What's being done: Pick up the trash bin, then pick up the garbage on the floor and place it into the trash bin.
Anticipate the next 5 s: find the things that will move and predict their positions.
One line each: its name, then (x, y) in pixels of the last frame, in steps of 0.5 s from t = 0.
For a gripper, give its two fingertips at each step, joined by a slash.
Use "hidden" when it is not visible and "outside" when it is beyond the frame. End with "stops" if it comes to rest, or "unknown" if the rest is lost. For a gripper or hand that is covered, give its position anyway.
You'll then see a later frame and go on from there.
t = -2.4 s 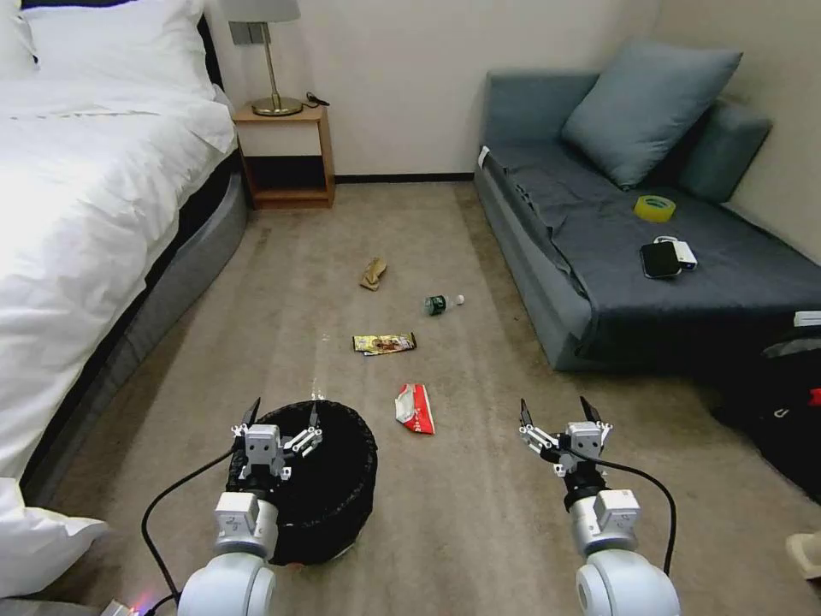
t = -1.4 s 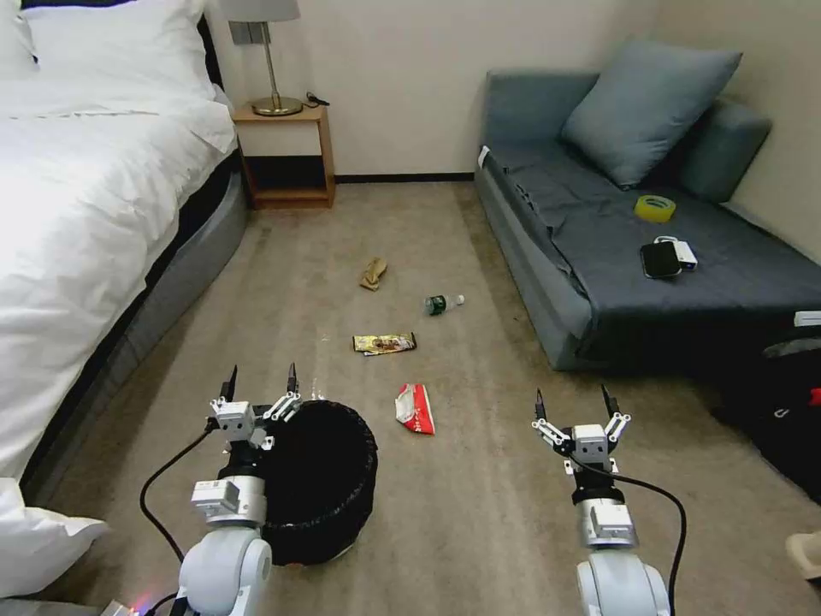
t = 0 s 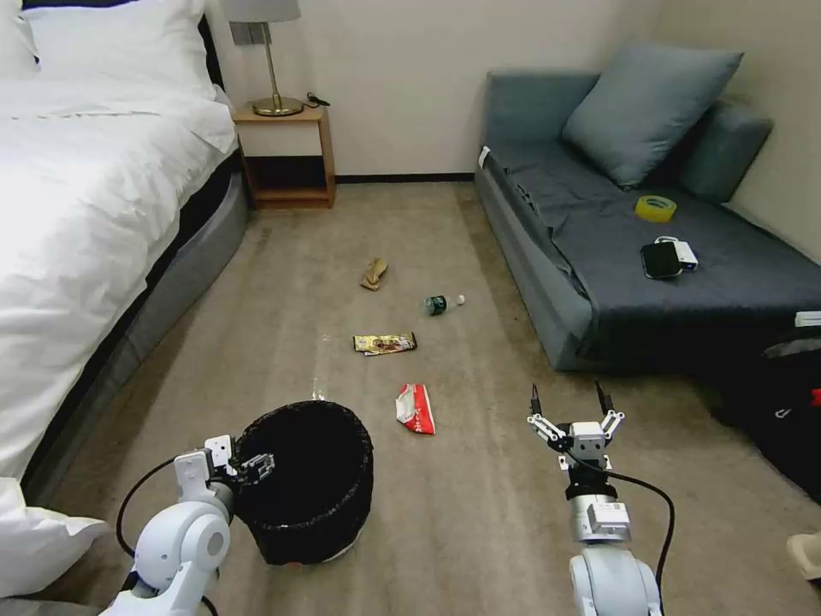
black trash bin: (303, 481) (307, 477) (312, 445) (315, 411) (272, 391) (254, 379) (245, 374) (236, 370) (230, 369) (224, 368) (215, 369)
red and white paper package: (416, 409) (416, 409) (416, 409) (416, 409) (416, 409) (416, 409) (416, 417) (416, 438) (417, 473) (418, 509) (418, 530)
yellow snack wrapper: (385, 344) (385, 344) (385, 344) (385, 344) (385, 344) (385, 344) (385, 350) (384, 364) (383, 388) (382, 412) (381, 426)
plastic bottle with green label: (443, 304) (443, 304) (443, 304) (443, 304) (443, 304) (443, 304) (444, 309) (446, 320) (448, 339) (449, 358) (450, 370)
robot's left gripper: (225, 468)/(271, 457) (245, 463)/(263, 458) (254, 452)/(256, 451) (254, 398)/(257, 398) (198, 382)/(201, 382) (190, 373)/(193, 372) (175, 370)/(178, 369) (167, 367)/(170, 366) (162, 366)/(165, 365) (156, 365)/(159, 364) (144, 368)/(147, 367)
robot's right gripper: (598, 386)/(536, 390) (603, 386)/(541, 387) (600, 385)/(538, 387) (593, 378)/(530, 381) (575, 389)/(512, 398) (560, 404)/(500, 417) (553, 405)/(494, 419) (549, 405)/(490, 419) (543, 405)/(485, 420) (526, 404)/(470, 420) (483, 427)/(435, 438)

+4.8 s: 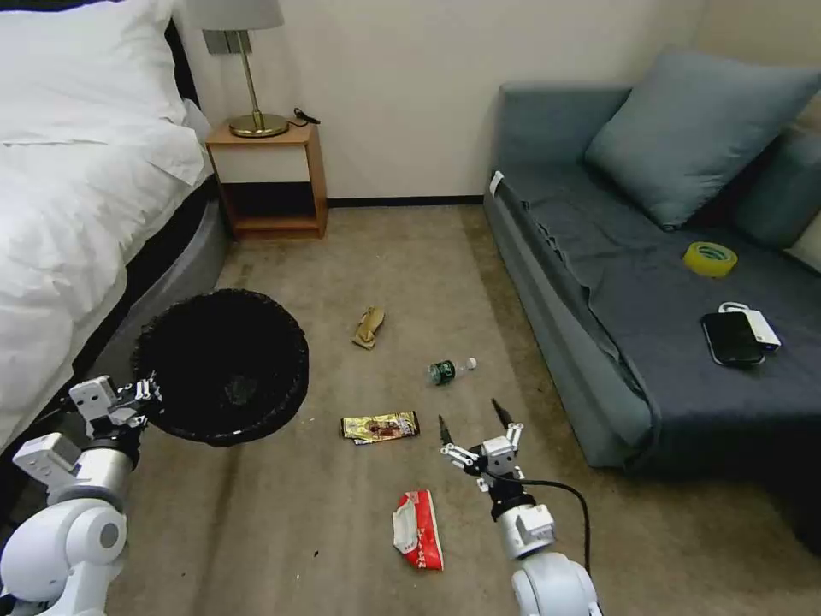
black trash bin: (221, 367) (207, 372) (188, 379) (174, 384) (168, 391) (168, 398) (172, 397) (193, 395) (264, 406) (319, 418) (357, 428)
red and white paper package: (418, 530) (418, 530) (418, 530) (418, 530) (418, 530) (418, 530) (416, 531) (427, 507) (463, 363) (419, 338) (366, 359)
robot's left gripper: (151, 366)/(154, 365) (136, 372)/(139, 371) (114, 383)/(117, 381) (96, 388)/(99, 387) (96, 396)/(99, 394) (98, 401)/(101, 400) (100, 400)/(103, 399) (121, 396)/(124, 395) (201, 401)/(203, 400) (276, 412)/(278, 411) (305, 410)/(307, 410)
robot's right gripper: (495, 405)/(443, 421) (460, 468)/(415, 474) (469, 495)/(426, 499) (433, 511)/(388, 517) (429, 521)/(385, 530) (422, 524)/(393, 531) (413, 528)/(405, 530) (418, 514)/(417, 514) (462, 374)/(462, 374) (427, 291)/(426, 291) (364, 375)/(364, 375)

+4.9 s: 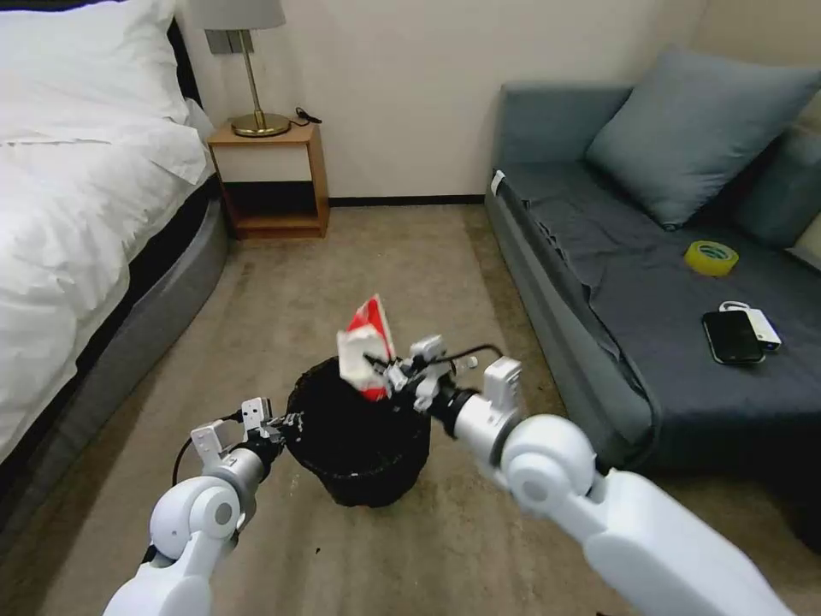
black trash bin: (358, 429) (355, 425) (325, 409) (284, 396) (267, 388) (263, 384) (259, 380) (257, 377) (250, 381) (242, 385) (232, 386)
red and white paper package: (367, 348) (361, 402) (330, 435) (293, 422) (277, 415) (275, 412) (272, 408) (269, 406) (264, 409) (258, 412) (248, 413)
yellow snack wrapper: hidden hidden (381, 426) (381, 426) (381, 426) (380, 433) (377, 450) (373, 524) (373, 535) (372, 545) (372, 545)
plastic bottle with green label: (450, 370) (450, 370) (450, 370) (450, 370) (450, 370) (451, 375) (452, 389) (457, 444) (457, 452) (458, 461) (458, 461)
robot's left gripper: (304, 410)/(306, 409) (302, 408)/(304, 408) (264, 396)/(266, 395) (225, 388)/(227, 387) (202, 380)/(204, 379) (200, 379)/(202, 378) (197, 375)/(199, 374) (195, 374)/(197, 373) (189, 375)/(191, 374) (183, 380)/(185, 379) (166, 386)/(168, 385)
robot's right gripper: (368, 364)/(368, 364) (367, 403)/(360, 407) (423, 350)/(388, 368) (487, 340)/(433, 364) (503, 364)/(446, 383) (497, 368)/(442, 387) (490, 372)/(436, 390) (485, 379)/(431, 398) (463, 414)/(421, 447) (433, 449)/(402, 488) (413, 486)/(395, 531)

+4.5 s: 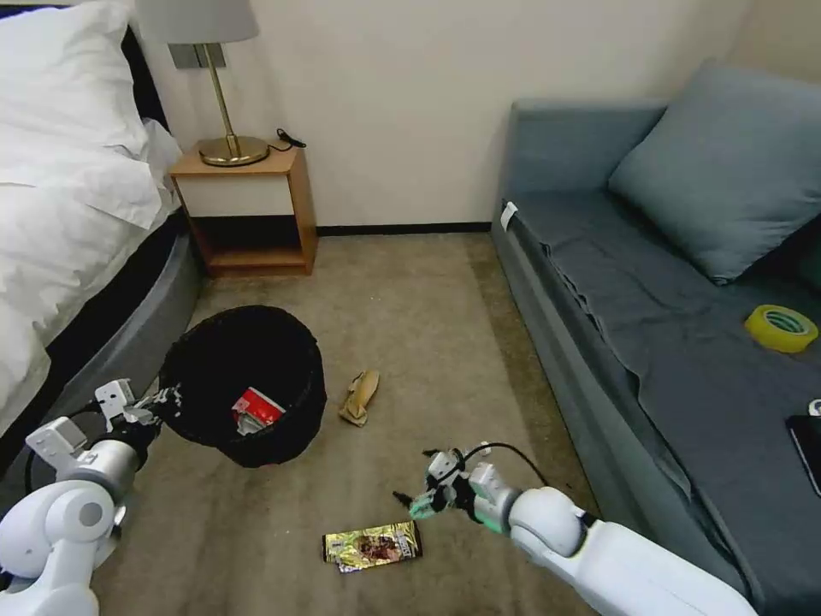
black trash bin: (242, 385) (232, 386) (223, 389) (220, 392) (219, 393) (221, 393) (221, 395) (222, 396) (223, 398) (226, 399) (272, 406)
red and white paper package: (258, 412) (248, 413) (240, 415) (237, 418) (236, 418) (239, 419) (239, 421) (239, 422) (239, 422) (241, 423) (280, 430)
yellow snack wrapper: (372, 545) (372, 545) (372, 545) (368, 543) (363, 538) (359, 530) (350, 522) (351, 502) (366, 454) (404, 376) (380, 337)
robot's left gripper: (183, 380)/(185, 379) (166, 386)/(168, 385) (158, 390)/(160, 389) (157, 394)/(159, 392) (158, 393)/(161, 391) (159, 393)/(161, 392) (160, 395)/(162, 393) (161, 396)/(163, 394) (162, 396)/(164, 395) (161, 393)/(163, 392) (218, 393)/(220, 392)
robot's right gripper: (433, 449)/(402, 488) (413, 486)/(395, 531) (419, 512)/(411, 562) (411, 515)/(405, 565) (401, 493)/(392, 540) (395, 497)/(388, 532) (385, 514)/(383, 522) (384, 511)/(384, 511) (393, 470)/(393, 471) (432, 405)/(432, 405) (432, 319)/(432, 319)

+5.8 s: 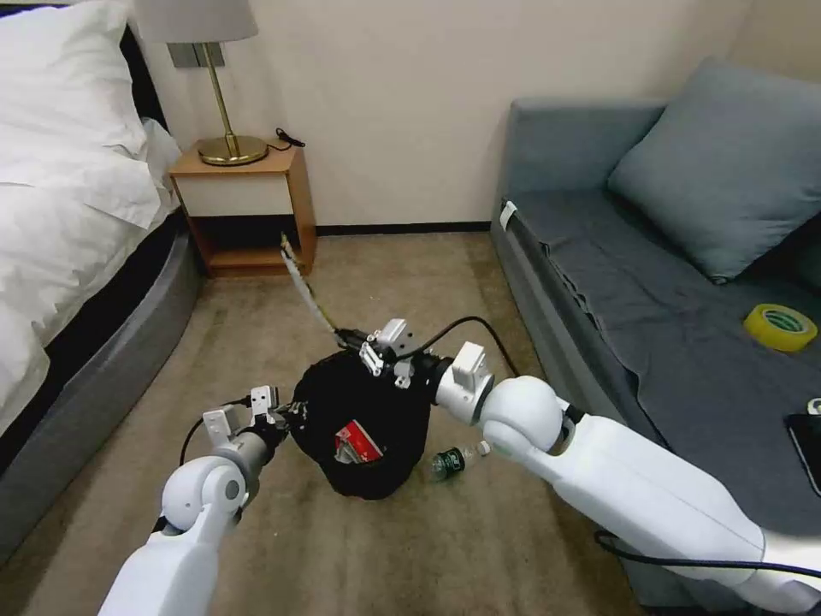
black trash bin: (362, 421) (354, 408) (335, 400) (300, 392) (266, 384) (264, 385) (262, 394) (259, 400) (258, 403) stops
red and white paper package: (357, 443) (355, 430) (339, 425) (305, 418) (271, 412) (272, 413) (269, 418) (266, 423) (265, 427) stops
yellow snack wrapper: (313, 291) (325, 345) (341, 409) (308, 402) (275, 395) (276, 397) (272, 404) (269, 410) (267, 414) stops
robot's left gripper: (309, 398)/(311, 398) (301, 388)/(302, 387) (279, 382)/(281, 382) (223, 375)/(225, 374) (205, 374)/(207, 373) (207, 378)/(209, 377) (206, 386)/(207, 385) (204, 393)/(205, 392) (202, 396)/(204, 395) stops
robot's right gripper: (341, 339)/(341, 340) (351, 379)/(351, 379) (367, 350)/(346, 375) (437, 307)/(392, 324) (438, 367)/(396, 361) (484, 404)/(443, 392) (492, 439)/(453, 423) (484, 453)/(445, 436) (484, 462)/(445, 444) (480, 468)/(441, 451) (470, 466)/(447, 455)

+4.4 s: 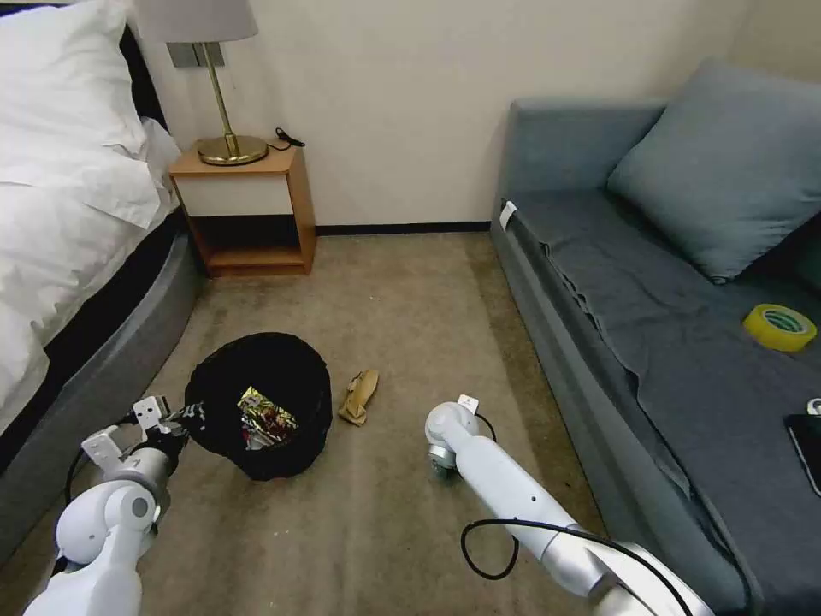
black trash bin: (258, 406) (257, 407) (257, 405) (262, 404) (276, 404) (289, 402) (293, 399) (289, 395) (283, 389) (276, 384) (268, 374)
red and white paper package: (266, 429) (263, 430) (264, 428) (269, 427) (283, 427) (296, 425) (301, 421) (298, 418) (291, 416) (282, 415) (276, 407)
yellow snack wrapper: (267, 416) (266, 417) (266, 415) (271, 414) (285, 414) (298, 412) (302, 408) (297, 405) (289, 403) (281, 400) (273, 391)
plastic bottle with green label: (458, 461) (455, 463) (462, 451) (459, 396) (422, 288) (344, 280) (290, 318) (279, 347) (289, 374) (304, 400) (297, 391)
robot's left gripper: (203, 398)/(205, 398) (201, 400)/(203, 399) (203, 401)/(205, 400) (205, 397)/(207, 396) (223, 391)/(225, 390) (237, 387)/(239, 386) (240, 386)/(241, 385) (236, 384)/(238, 383) (232, 383)/(234, 383) (218, 373)/(220, 372) (206, 363)/(208, 363)
robot's right gripper: (480, 467)/(441, 450) (472, 467)/(444, 454) (464, 464)/(456, 460) (471, 409)/(466, 407) (428, 287)/(422, 286) (337, 272)/(329, 274) (279, 334)/(272, 338) (288, 350)/(268, 362) (313, 343)/(266, 375) (421, 298)/(368, 319) (477, 324)/(424, 343)

